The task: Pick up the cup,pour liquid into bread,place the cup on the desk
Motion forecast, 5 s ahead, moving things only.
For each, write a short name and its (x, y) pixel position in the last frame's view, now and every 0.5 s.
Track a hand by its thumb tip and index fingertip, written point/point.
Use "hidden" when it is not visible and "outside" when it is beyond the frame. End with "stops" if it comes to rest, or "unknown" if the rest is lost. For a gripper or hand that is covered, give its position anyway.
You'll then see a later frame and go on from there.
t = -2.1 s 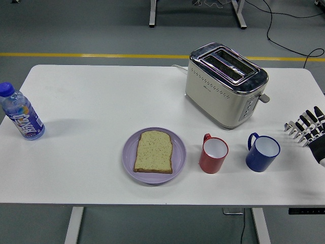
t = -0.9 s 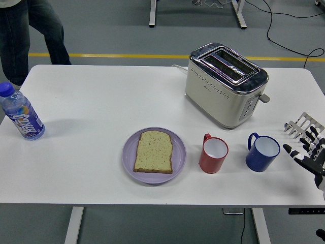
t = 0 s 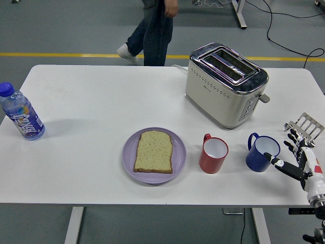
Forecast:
robot hand: (264, 154)/(291, 130) (258, 154)/(283, 130) (253, 154)/(279, 130) (250, 154)/(277, 132) (248, 153)/(275, 133) (247, 152)/(274, 133) (247, 151)/(273, 132) (248, 148)/(271, 131) (247, 147)/(268, 131) (249, 146)/(267, 132) (251, 145)/(266, 132)
human hand with bracelet: (177, 12)/(172, 17) outside (272, 4)/(275, 9) outside outside outside outside outside outside outside outside

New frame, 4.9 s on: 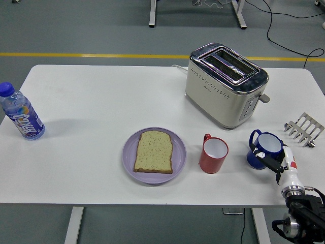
blue mug: (265, 150) (267, 150) (273, 147) (280, 133) (281, 121) (271, 111) (251, 105) (223, 101) (200, 97) (182, 101) (174, 100)
robot hand: (251, 145)/(266, 132) (252, 144)/(268, 133) (259, 141)/(275, 130) (266, 128)/(283, 117) (266, 117)/(285, 104) (255, 107)/(276, 93) (235, 101)/(257, 87) (207, 99)/(230, 82) (183, 97)/(205, 78) (166, 105)/(185, 81) (158, 106)/(176, 80)

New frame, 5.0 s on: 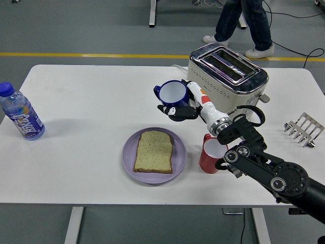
blue mug: (174, 100) (173, 96) (172, 96) (169, 95) (167, 93) (165, 94) (164, 97) (165, 96) (168, 96) (170, 93) (167, 92)
robot hand: (158, 106)/(176, 80) (158, 109)/(171, 79) (159, 111)/(165, 80) (162, 112)/(157, 82) (167, 110)/(153, 82) (167, 109)/(150, 83) (167, 112)/(149, 88) (169, 112)/(150, 88) (171, 112)/(154, 88) (168, 109)/(157, 80) (158, 108)/(159, 76)

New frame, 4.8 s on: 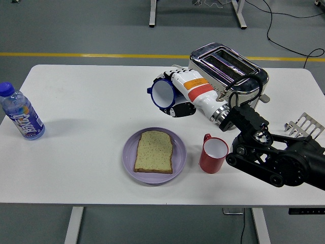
blue mug: (168, 93) (167, 90) (160, 96) (157, 102) (172, 108) (194, 105) (217, 101) (245, 103) (263, 110) (273, 116) (277, 123)
robot hand: (161, 109)/(156, 78) (153, 106)/(162, 73) (146, 112)/(157, 78) (143, 117)/(156, 82) (157, 115)/(172, 86) (179, 109)/(197, 84) (202, 102)/(222, 81) (230, 102)/(251, 84) (247, 109)/(269, 93) (257, 116)/(278, 100) (260, 122)/(282, 107)

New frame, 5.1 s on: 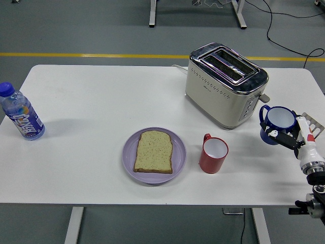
blue mug: (278, 125) (275, 126) (281, 127) (293, 131) (301, 133) (303, 132) (303, 132) (303, 130) (302, 131) (298, 134) (294, 135)
robot hand: (261, 124)/(283, 108) (258, 126)/(280, 109) (264, 127)/(286, 111) (275, 130)/(298, 115) (283, 131)/(306, 117) (285, 130)/(309, 116) (285, 130)/(309, 116) (285, 128)/(309, 113) (284, 128)/(308, 114) (280, 132)/(304, 117) (276, 133)/(300, 118)
human hand with bracelet: outside outside outside outside outside outside outside outside (120, 56)/(122, 65) (250, 123)/(258, 137) (253, 128)/(261, 141)

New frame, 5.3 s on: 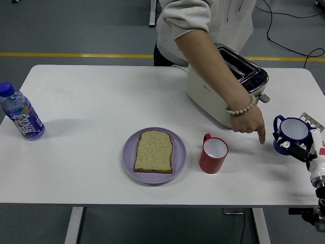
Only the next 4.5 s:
blue mug: (291, 135) (290, 135) (273, 141) (264, 145) (261, 149) (258, 151) (256, 151) stops
robot hand: (274, 134)/(297, 119) (272, 133)/(296, 118) (257, 140)/(279, 124) (248, 145)/(269, 129) (245, 149)/(266, 133) (242, 151)/(263, 134) (241, 151)/(261, 135) stops
human hand with bracelet: (255, 131)/(263, 143) (142, 56)/(143, 66) (150, 57)/(150, 66) (149, 59)/(150, 67) outside outside (117, 16)/(120, 22) (101, 43)/(106, 51) (133, 51)/(134, 54) (140, 45)/(138, 48)

